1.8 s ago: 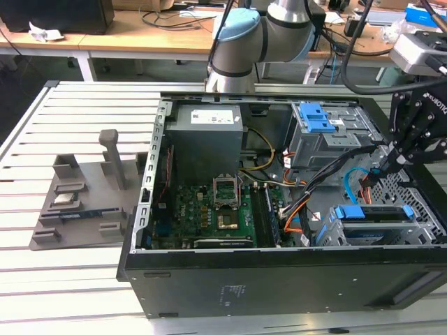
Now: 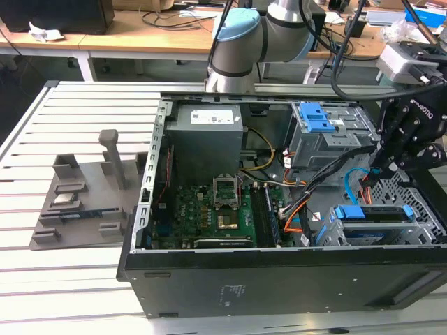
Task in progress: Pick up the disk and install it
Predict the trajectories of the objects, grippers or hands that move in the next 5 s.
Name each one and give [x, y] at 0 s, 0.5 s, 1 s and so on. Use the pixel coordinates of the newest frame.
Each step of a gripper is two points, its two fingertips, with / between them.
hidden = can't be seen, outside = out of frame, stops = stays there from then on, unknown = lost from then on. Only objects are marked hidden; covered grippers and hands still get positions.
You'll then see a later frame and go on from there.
power cable with red and orange wires: [365, 191] [365, 191] [364, 190] [364, 190] [370, 193] [375, 196] [380, 198] stops
gripper: [380, 164]/[386, 174] [380, 164]/[386, 174] [382, 168]/[384, 171] [385, 173]/[387, 176] [395, 189]/[398, 193] [398, 198]/[401, 202] [398, 198]/[400, 202] stops

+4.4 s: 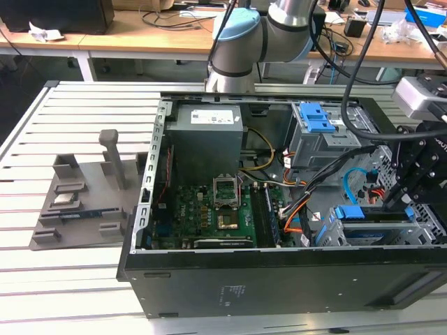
gripper: [395, 200]/[398, 204] [395, 200]/[398, 204] [395, 200]/[397, 204] [394, 201]/[396, 205] [393, 199]/[397, 207] [396, 189]/[401, 197] [405, 181]/[406, 182] [409, 177]/[409, 177] [409, 177]/[409, 177] [407, 173]/[412, 181] [402, 168]/[409, 179]

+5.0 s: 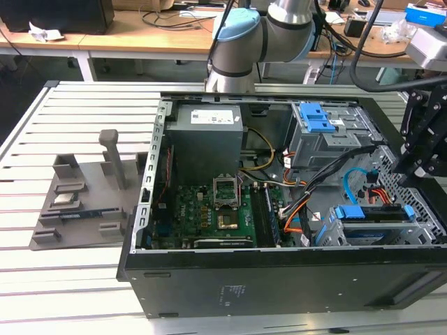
blue SATA cable: [353, 177] [353, 177] [353, 177] [353, 177] [354, 179] [355, 181] [355, 183] [356, 185] stops
gripper: [402, 168]/[409, 179] [376, 167]/[382, 178] [372, 170]/[376, 177] [374, 173]/[374, 174] [380, 183]/[380, 183] [381, 192]/[381, 192] [382, 197]/[382, 198] [383, 201]/[383, 201] stops

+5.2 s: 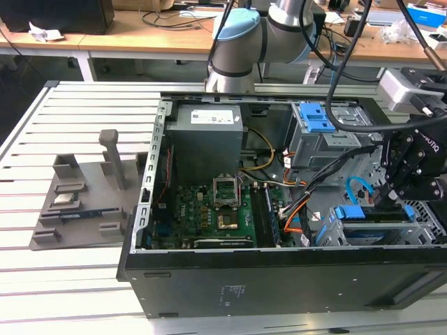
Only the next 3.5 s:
gripper: [386, 201]/[386, 201] [385, 202]/[385, 203] [384, 204]/[384, 204] [383, 204]/[383, 205] [382, 202]/[384, 206] [387, 189]/[389, 193] [394, 179]/[394, 179] [397, 174]/[397, 174]

